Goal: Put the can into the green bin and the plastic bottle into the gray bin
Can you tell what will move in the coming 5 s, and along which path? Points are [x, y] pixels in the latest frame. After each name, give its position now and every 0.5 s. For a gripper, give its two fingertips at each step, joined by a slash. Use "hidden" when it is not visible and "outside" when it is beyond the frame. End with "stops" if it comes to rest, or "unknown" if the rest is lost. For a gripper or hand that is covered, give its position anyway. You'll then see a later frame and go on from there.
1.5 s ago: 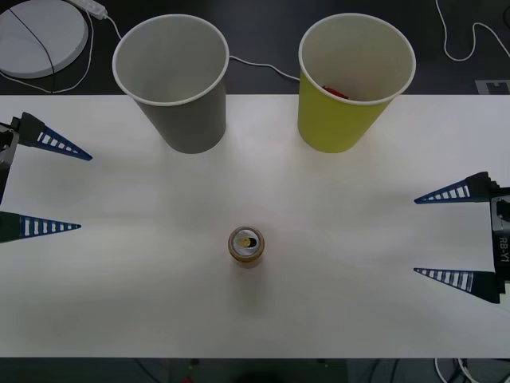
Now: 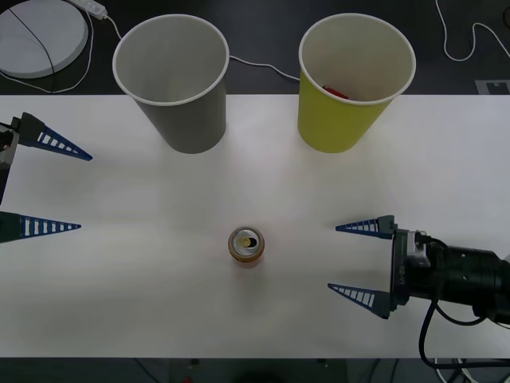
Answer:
orange and red soda can: [246, 247] [246, 247] [246, 247] [246, 247] [246, 247] [245, 247] [253, 244] [285, 245] [333, 237] [382, 220] [414, 181]
robot's right gripper: [331, 285]/[337, 232] [300, 283]/[310, 231] [272, 277]/[283, 227] [244, 278]/[257, 228] [223, 277]/[238, 228] [227, 264]/[236, 236] [236, 252]/[240, 240] [268, 254]/[271, 242] [311, 252]/[314, 239] [359, 232]/[363, 220] [408, 212]/[413, 201]

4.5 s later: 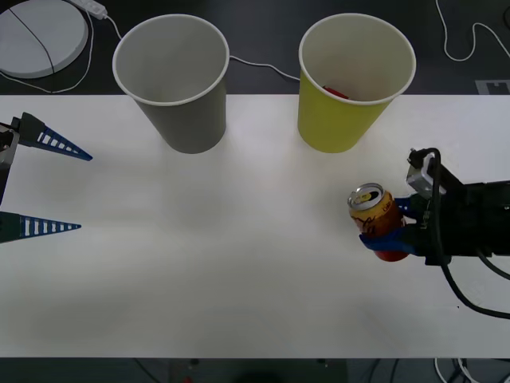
orange and red soda can: [380, 223] [412, 184] [444, 145] [471, 107] [441, 70] [411, 34] [386, 22] [376, 23] hidden hidden hidden
robot's right gripper: [357, 233]/[360, 221] [405, 214]/[410, 203] [440, 176]/[446, 166] [451, 129]/[457, 118] [427, 77]/[434, 68] [397, 47]/[405, 41] [367, 38]/[375, 31] [359, 37]/[371, 27] [367, 43]/[399, 10] [402, 41]/[423, 4] [433, 82]/[437, 26]

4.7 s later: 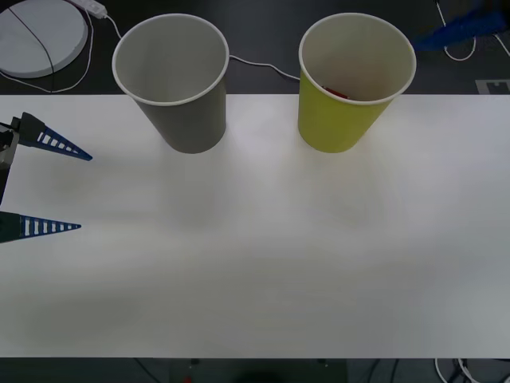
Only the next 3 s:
robot's right gripper: [416, 41]/outside [436, 105]/[434, 45] [447, 172]/[435, 102] [446, 214]/[440, 144] [444, 229]/[438, 162] [430, 249]/[422, 182] [423, 256]/[415, 190]

